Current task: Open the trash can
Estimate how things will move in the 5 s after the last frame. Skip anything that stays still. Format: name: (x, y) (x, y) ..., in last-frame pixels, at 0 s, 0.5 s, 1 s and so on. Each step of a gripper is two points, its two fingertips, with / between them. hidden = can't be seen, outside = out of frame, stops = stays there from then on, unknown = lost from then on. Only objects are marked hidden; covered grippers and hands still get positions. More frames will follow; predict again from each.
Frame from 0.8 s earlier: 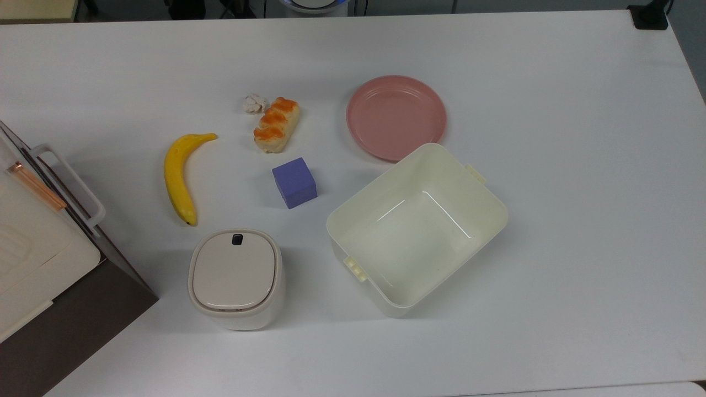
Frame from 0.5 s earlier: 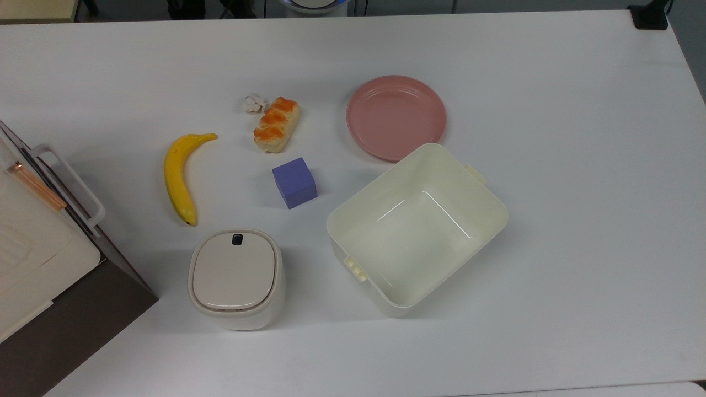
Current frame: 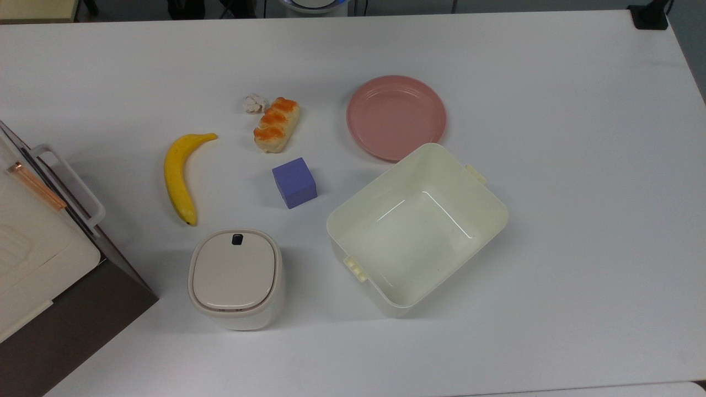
gripper: (186, 8)/(249, 14) (186, 8)/(249, 14) (185, 8)/(249, 14) (185, 8)/(249, 14) (183, 7)/(247, 14) (176, 14)/(242, 21) (185, 25)/(231, 29) (215, 63)/(216, 63) (218, 126)/(218, 126) (222, 185)/(223, 185) (217, 221)/(217, 222)

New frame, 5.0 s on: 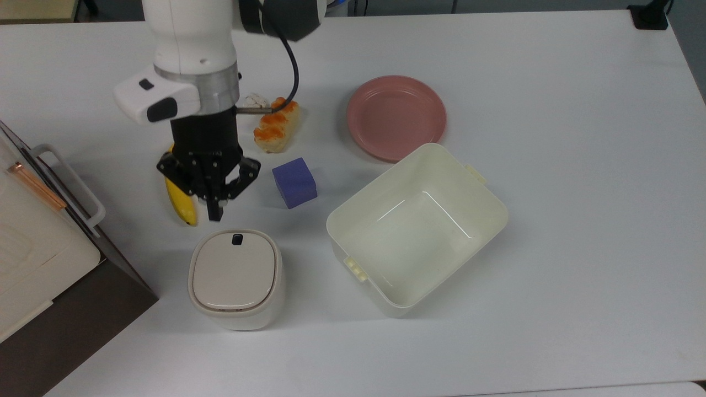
gripper: (217, 219)/(217, 219) (235, 247)/(236, 247) (238, 257)/(238, 257) (238, 258)/(239, 258) (239, 258)/(239, 258) (237, 255)/(237, 255) (228, 203)/(229, 203) (219, 103)/(220, 103) outside outside outside

